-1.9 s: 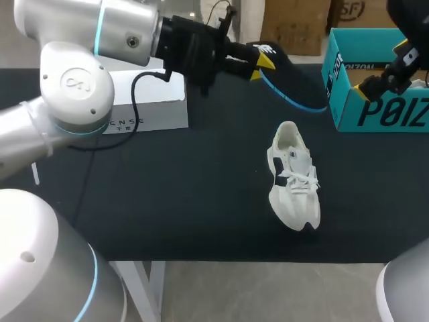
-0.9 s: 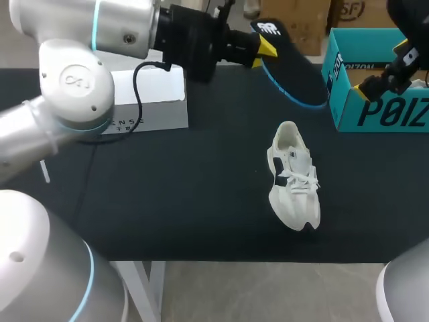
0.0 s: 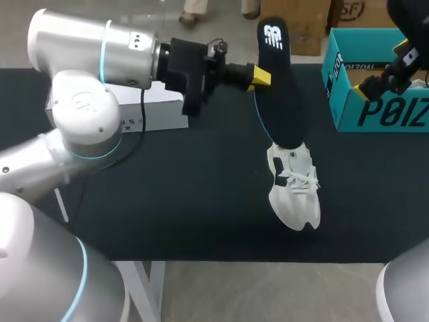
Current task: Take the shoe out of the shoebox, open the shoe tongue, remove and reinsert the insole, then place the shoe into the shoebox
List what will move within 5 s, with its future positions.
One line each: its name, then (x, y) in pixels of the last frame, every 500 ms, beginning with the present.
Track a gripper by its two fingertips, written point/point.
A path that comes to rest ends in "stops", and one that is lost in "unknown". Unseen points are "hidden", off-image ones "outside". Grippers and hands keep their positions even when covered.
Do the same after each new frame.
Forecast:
robot's left gripper: (269, 81)/(268, 82) (261, 89)/(260, 90) stops
robot's right gripper: (360, 93)/(395, 58) (360, 93)/(395, 58) (360, 93)/(395, 58) (345, 101)/(378, 64) (335, 84)/(364, 63) (339, 74)/(356, 72) (336, 87)/(340, 90) (309, 97)/(311, 101) (299, 91)/(302, 96) (290, 87)/(294, 92) (274, 80)/(279, 87)

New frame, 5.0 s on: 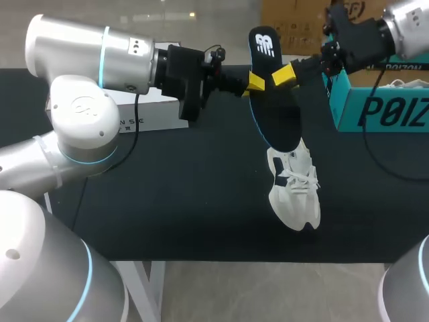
black insole with blue edge: (274, 93) (274, 93) (274, 92) (274, 91) (280, 91) (293, 94) (305, 95) (311, 99) (312, 96) (311, 85) (310, 77)
robot's left gripper: (263, 87)/(262, 88) (263, 87)/(262, 88) (263, 87)/(262, 88) (263, 87)/(262, 88) (267, 81)/(259, 93) (259, 74)/(245, 100) (212, 65)/(198, 93) (213, 62)/(199, 90) (209, 69)/(189, 98) (208, 67)/(182, 94) (209, 66)/(183, 93)
robot's right gripper: (274, 80)/(279, 87) (273, 82)/(276, 85) (275, 84)/(276, 85) (276, 83)/(276, 83) (284, 82)/(285, 83) (299, 87)/(300, 88) (311, 89)/(312, 89) (319, 93)/(319, 93) (317, 91)/(317, 91) (318, 85)/(319, 85) (316, 73)/(316, 73)

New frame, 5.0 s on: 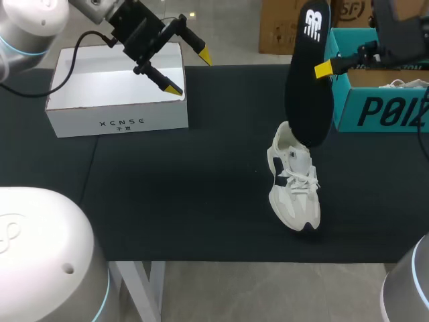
black insole with blue edge: (310, 77) (330, 54) (343, 54) (338, 64) (333, 74) (319, 85) (305, 91) (295, 97) (293, 104) (291, 111) (293, 117)
robot's right gripper: (316, 73)/(316, 73) (335, 50)/(335, 50) (346, 50)/(347, 50) (349, 54)/(349, 54) (349, 57)/(349, 57) (320, 83)/(321, 83) (300, 86)/(301, 86) (300, 94)/(300, 94) (294, 97)/(294, 97) (295, 109)/(295, 109) (298, 115)/(298, 114)

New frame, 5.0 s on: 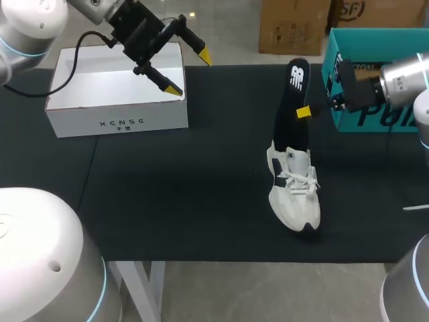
black insole with blue edge: (293, 117) (293, 126) (293, 137) (290, 149) (289, 154) (289, 154) (290, 155) (290, 163) (290, 173) (291, 178) (291, 178)
robot's right gripper: (298, 115)/(298, 114) (297, 126)/(298, 126) (298, 138)/(298, 137) (294, 153)/(295, 153) (292, 157)/(292, 157) (290, 149)/(292, 149) (288, 137)/(290, 137) (289, 142)/(290, 142) (289, 161)/(289, 160) (286, 163)/(288, 163) (284, 149)/(288, 147)

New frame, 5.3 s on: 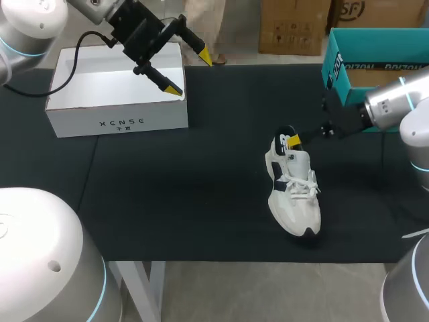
black insole with blue edge: (292, 177) (293, 183) (294, 187) (295, 186) stops
robot's right gripper: (288, 144)/(289, 143) (288, 152)/(289, 152) (290, 165)/(291, 165) (289, 150)/(295, 148) (294, 133)/(305, 131) (295, 128)/(313, 128) (293, 125)/(316, 123) (290, 139)/(321, 137) (290, 150)/(304, 148) (291, 143)/(292, 143) (287, 155)/(288, 155)

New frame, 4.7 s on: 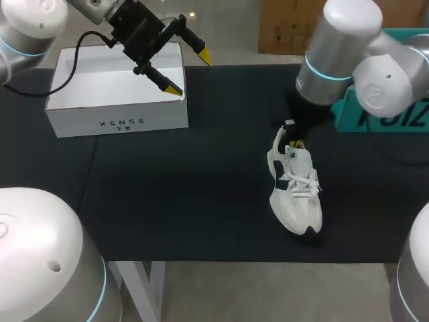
robot's right gripper: (291, 145)/(291, 145) (285, 163)/(285, 163) (286, 162)/(286, 162) (292, 157)/(292, 157) (286, 164)/(287, 164) (287, 159)/(287, 159) (289, 167)/(293, 167) (274, 169)/(300, 166) (271, 152)/(303, 149) (279, 149)/(307, 146) (289, 169)/(310, 157)

